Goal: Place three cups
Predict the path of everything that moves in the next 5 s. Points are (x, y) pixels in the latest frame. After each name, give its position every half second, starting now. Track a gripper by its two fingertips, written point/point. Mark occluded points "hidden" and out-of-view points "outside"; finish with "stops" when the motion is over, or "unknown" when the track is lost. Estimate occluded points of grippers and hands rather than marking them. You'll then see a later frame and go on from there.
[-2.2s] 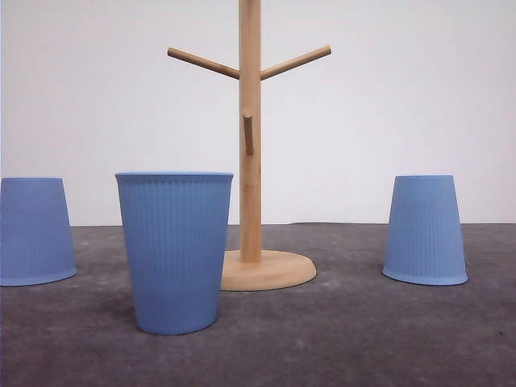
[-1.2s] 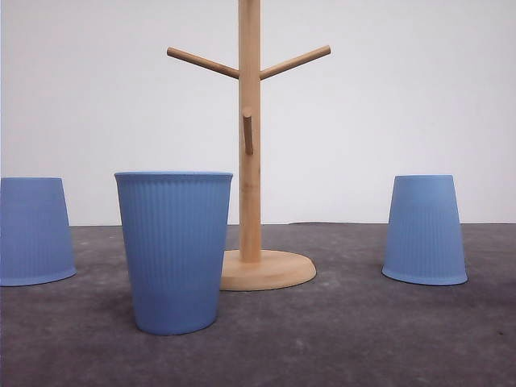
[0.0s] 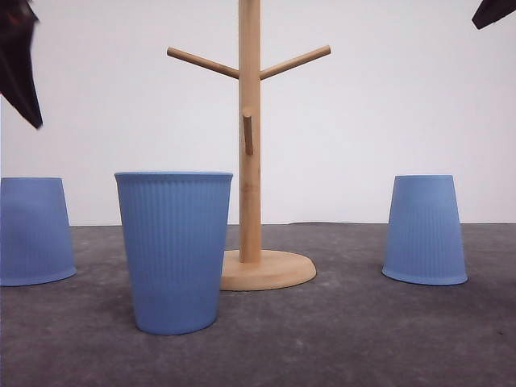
blue ribbed cup: (32, 232) (32, 232) (32, 231) (32, 202) (58, 105) (109, 40) (158, 51) (180, 74) (184, 84) stops
left gripper: (40, 127)/(0, 145) (59, 177)/(0, 191) (70, 216)/(0, 227) (65, 185)/(0, 200) (83, 81)/(28, 110) (126, 9)/(85, 55) (169, 17)/(137, 71) (187, 34)/(155, 93) (187, 38)/(149, 102) (178, 29)/(134, 99) (135, 21)/(83, 94)

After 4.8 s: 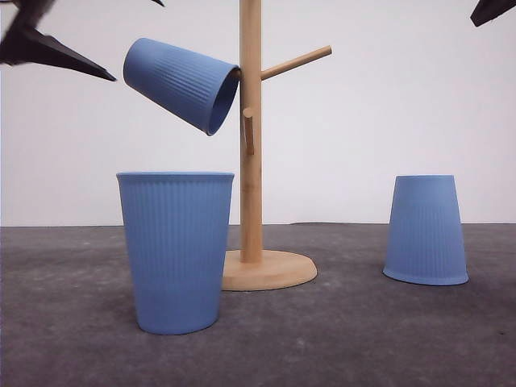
blue ribbed cup: (425, 231) (425, 231) (425, 231) (439, 181) (453, 126) (419, 35) (366, 48) (331, 69) (318, 81) stops
left gripper: (164, 6)/(116, 80) (90, 44)/(34, 115) (78, 67)/(18, 135) (76, 70)/(14, 137) (74, 74)/(10, 138) (73, 76)/(8, 139) (71, 79)/(5, 140) (69, 81)/(3, 140) (69, 81)/(3, 140) (71, 79)/(5, 141) (75, 74)/(10, 143)
right gripper: (473, 24)/(514, 52) (475, 47)/(514, 73) (406, 156)/(482, 177) (411, 129)/(486, 153) (416, 102)/(491, 126) (399, 19)/(447, 49) (353, 12)/(382, 72) (318, 35)/(348, 94) (306, 40)/(339, 105) (313, 39)/(348, 110) (342, 45)/(389, 120)

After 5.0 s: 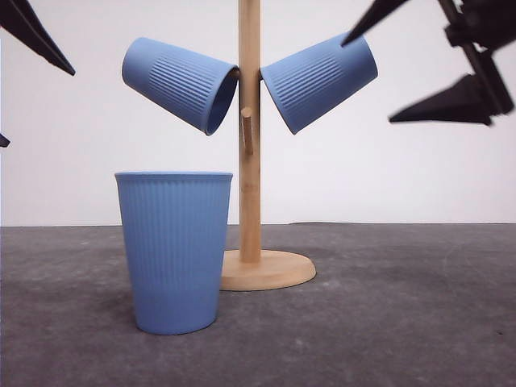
blue ribbed cup: (175, 249) (175, 249) (175, 249) (199, 191) (332, 17) (418, 0) (457, 0) (441, 0) (392, 7) (276, 44) (273, 50)
left gripper: (75, 74)/(10, 143) (124, 95)/(44, 159) (171, 198)/(89, 244) (176, 158)/(147, 196) (305, 7)/(284, 50) (373, 0)/(347, 10) (393, 0)/(370, 3) (339, 0)/(317, 19) (210, 0)/(185, 27) outside outside
right gripper: (342, 45)/(389, 120) (376, 58)/(434, 131) (406, 64)/(472, 135) (463, 54)/(507, 115) (438, 0)/(447, 45) (453, 0)/(443, 20) (464, 0)/(436, 13) (477, 0)/(470, 48) (418, 0)/(441, 56) (250, 0)/(282, 99) (239, 3)/(265, 103)

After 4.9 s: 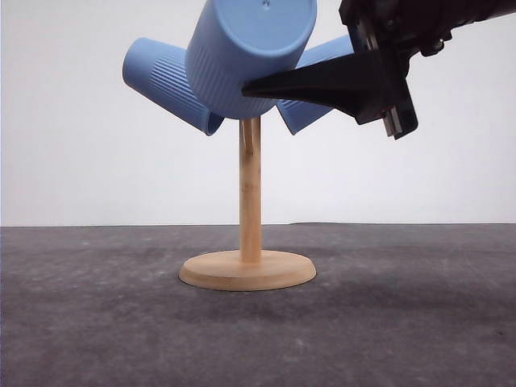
blue ribbed cup: (250, 44) (367, 74) (316, 16) (250, 86) (240, 102) (244, 139) (249, 149) (246, 151) (251, 151) stops
right gripper: (222, 0)/(242, 90) (310, 13)/(358, 152) (286, 0)/(289, 53) (248, 27)/(229, 122) (235, 45)/(219, 132) (234, 73)/(224, 162) (220, 74)/(220, 171) (267, 21)/(270, 127) (395, 137)/(428, 207) (461, 149)/(505, 187) outside

